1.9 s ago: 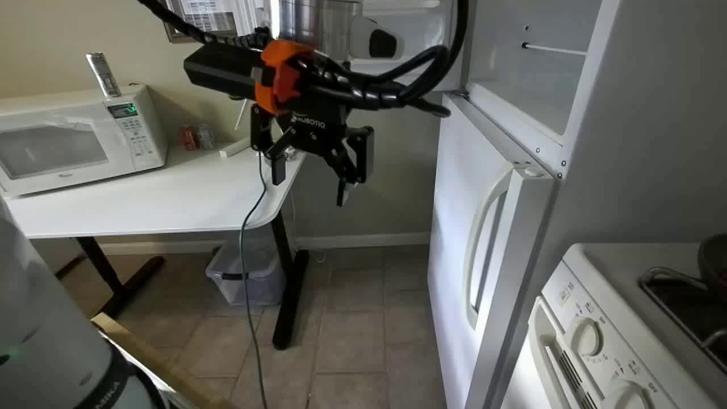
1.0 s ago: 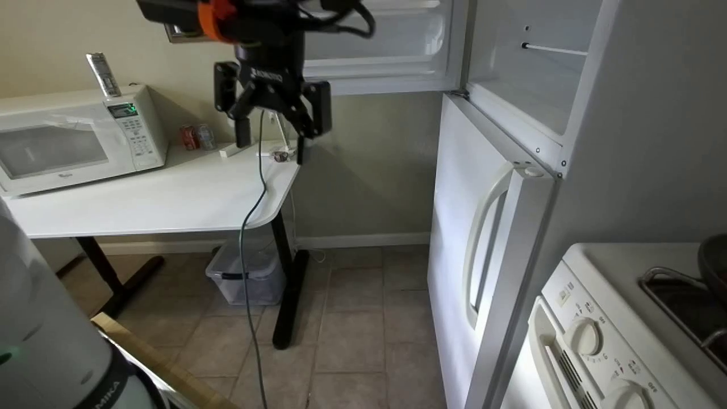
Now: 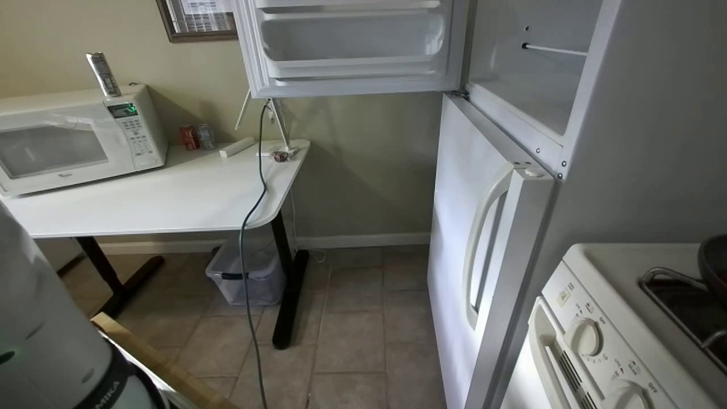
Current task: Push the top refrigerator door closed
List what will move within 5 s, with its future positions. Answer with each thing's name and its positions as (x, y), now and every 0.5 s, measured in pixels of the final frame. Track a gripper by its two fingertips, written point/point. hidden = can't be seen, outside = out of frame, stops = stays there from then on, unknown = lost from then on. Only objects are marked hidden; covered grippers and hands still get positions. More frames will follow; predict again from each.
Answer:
gripper: outside outside outside outside outside outside outside outside outside outside (264, 2)/outside

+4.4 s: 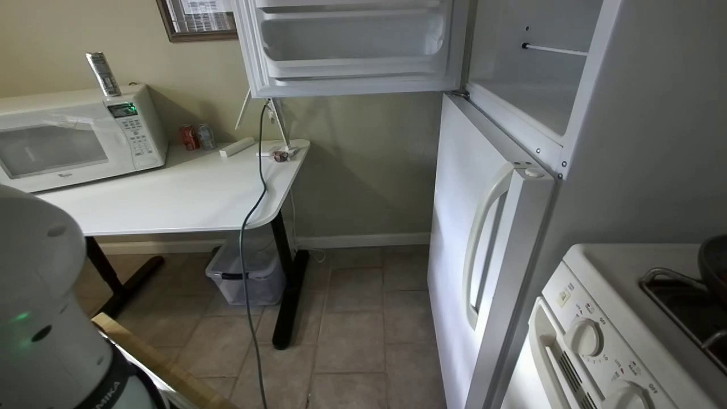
white freezer door: (350, 45) (349, 46) (348, 46) (347, 47) (347, 50) (355, 53) (375, 58) (398, 63) (463, 66) (508, 69) (512, 70)
gripper: outside (264, 1)/outside (267, 2)/outside outside outside outside outside outside outside outside outside

